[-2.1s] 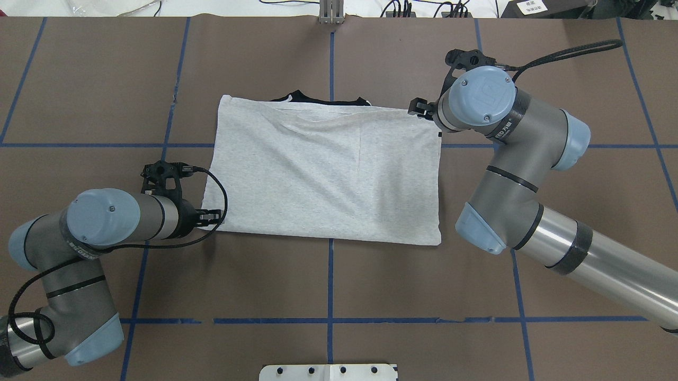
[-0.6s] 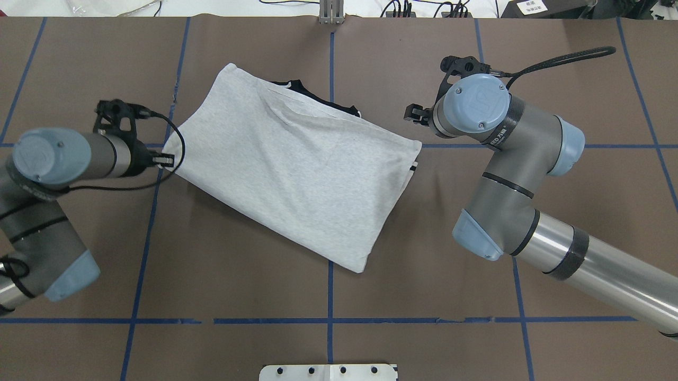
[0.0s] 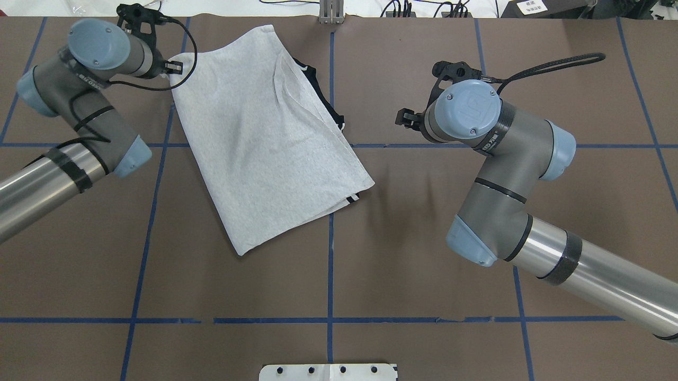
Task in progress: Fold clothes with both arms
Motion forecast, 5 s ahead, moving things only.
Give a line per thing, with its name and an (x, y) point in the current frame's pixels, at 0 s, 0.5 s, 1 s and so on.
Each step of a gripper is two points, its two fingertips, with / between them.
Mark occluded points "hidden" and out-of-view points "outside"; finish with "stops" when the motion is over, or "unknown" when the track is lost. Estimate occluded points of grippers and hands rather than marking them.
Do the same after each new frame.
grey T-shirt with black trim: (266, 140) (255, 129) (255, 129) (255, 129) (255, 129) (254, 129) (259, 137) (290, 172) (314, 184) stops
robot's left gripper: (168, 64)/(169, 64) (163, 50)/(175, 53) (152, 61)/(186, 67) (155, 66)/(190, 71) (155, 67)/(190, 72) (160, 72)/(195, 76) (163, 75)/(198, 78) (161, 78)/(196, 81) (159, 80)/(194, 83) stops
robot's right gripper: (408, 125)/(446, 135) (386, 126)/(423, 139) (329, 106)/(362, 126) (313, 109)/(344, 126) (319, 114)/(340, 125) (327, 119)/(329, 120) (326, 137)/(328, 137) (368, 194)/(370, 194) (388, 195)/(390, 196) (372, 169)/(398, 175) (345, 133)/(378, 142)

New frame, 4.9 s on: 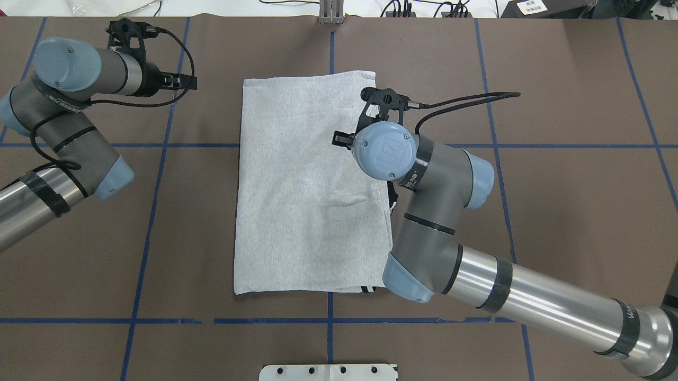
robot's left gripper: (160, 83)/(195, 85) (161, 83)/(195, 86) (162, 85)/(196, 87) (163, 86)/(197, 88) (163, 86)/(198, 89) (164, 85)/(199, 88) (166, 96)/(199, 99) (189, 184)/(222, 180) (218, 249)/(248, 240) (227, 269)/(255, 261) (234, 282)/(260, 274)
robot's right gripper: (347, 140)/(383, 149) (349, 129)/(373, 135) (356, 131)/(373, 136) (363, 131)/(365, 131) (372, 124)/(372, 124) (375, 123)/(380, 124) (363, 128)/(395, 136) (374, 180)/(413, 194) (376, 209)/(415, 226) stops

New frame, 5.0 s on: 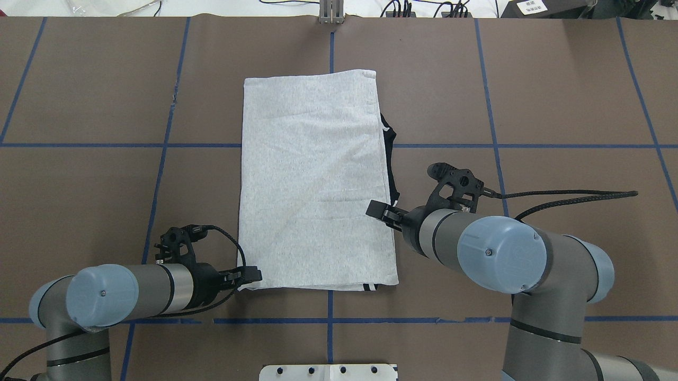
robot's left gripper: (234, 282)/(260, 274) (238, 283)/(260, 277) (244, 283)/(260, 279) (256, 280)/(257, 280) (260, 279)/(261, 279) (260, 278)/(262, 278) (260, 278)/(262, 277) (260, 278)/(262, 277) (260, 278)/(262, 278) (261, 277)/(263, 277) (259, 295)/(261, 295)
robot's right gripper: (375, 211)/(414, 229) (375, 212)/(414, 229) (375, 215)/(414, 232) (373, 224)/(407, 243) (369, 246)/(396, 265) (359, 259)/(385, 278) (357, 263)/(383, 282) (353, 259)/(378, 277) (352, 259)/(371, 274) (362, 263)/(363, 265) (369, 279)/(372, 280)

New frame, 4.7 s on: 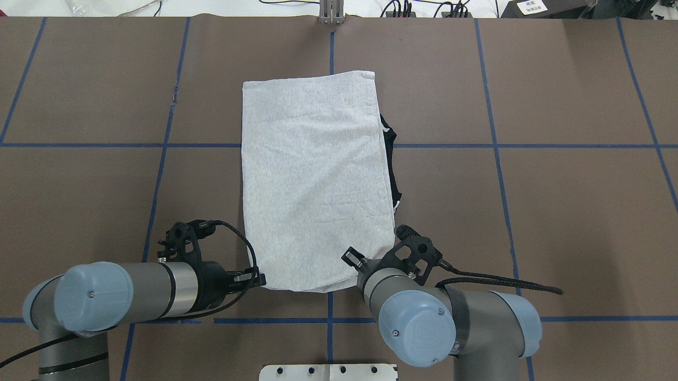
grey T-shirt with black trim: (317, 184) (313, 201) (310, 219) (308, 226) (308, 221) (304, 214) (303, 210) stops
robot's left gripper: (263, 280)/(265, 279) (245, 309)/(247, 308) (251, 286)/(253, 285) (253, 221)/(255, 220) (246, 179)/(248, 179) (243, 165)/(244, 165) (240, 162)/(241, 161) (212, 146)/(240, 146) (199, 139)/(237, 142) stops
robot's right gripper: (362, 263)/(364, 265) (380, 291)/(383, 293) (369, 277)/(372, 279) (344, 221)/(346, 223) (338, 191)/(340, 192) (334, 173)/(336, 174) (338, 161)/(342, 163) (333, 141)/(363, 154) (317, 147)/(353, 162) (322, 156)/(345, 165) (327, 162)/(342, 167)

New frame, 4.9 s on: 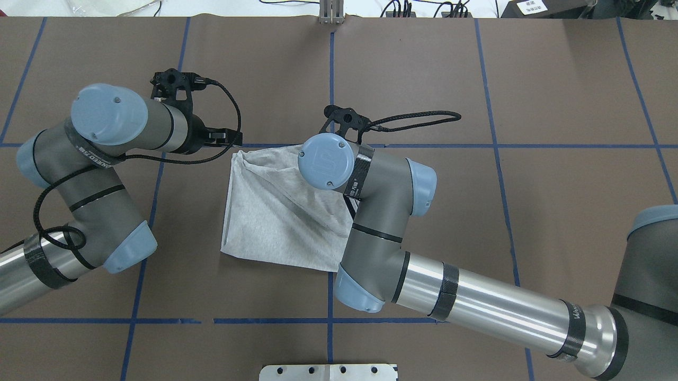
grey T-shirt with black trim: (303, 207) (306, 204) (308, 200) (311, 197) (312, 197) (312, 197) (313, 197) (314, 197) (311, 199) (308, 201) (304, 202)
robot's left gripper: (200, 140)/(237, 142) (199, 140)/(237, 142) (200, 141)/(238, 142) (203, 141)/(241, 143) (210, 169)/(243, 166) (236, 222)/(265, 216) (246, 235)/(270, 231) (257, 237)/(259, 236) (249, 239)/(250, 239) (239, 242)/(245, 241) (236, 243)/(237, 243)
robot's right gripper: (325, 161)/(344, 168) (338, 157)/(340, 157) (360, 136)/(362, 137) (359, 126)/(377, 131) (353, 106)/(391, 114) (360, 109)/(400, 116) stops

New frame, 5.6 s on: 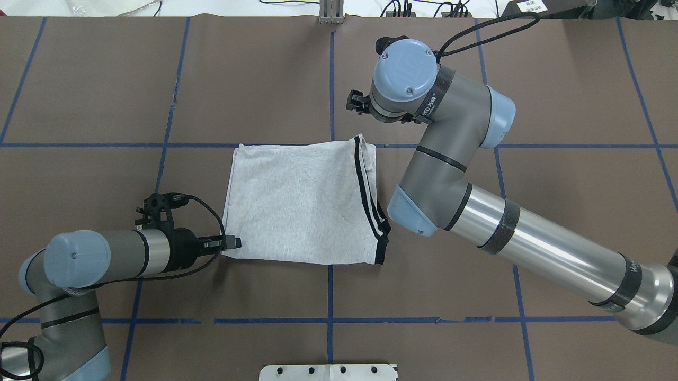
robot's left gripper: (232, 243)/(237, 242) (215, 244)/(243, 239) (240, 234)/(268, 229) (223, 236)/(250, 231) (215, 236)/(245, 231) (110, 207)/(143, 212) outside outside outside outside outside
robot's right gripper: (362, 111)/(401, 119) (362, 111)/(401, 119) (364, 113)/(403, 121) (364, 113)/(403, 121) (367, 116)/(406, 123) (450, 126)/(493, 123) (611, 138)/(654, 126) outside outside outside outside

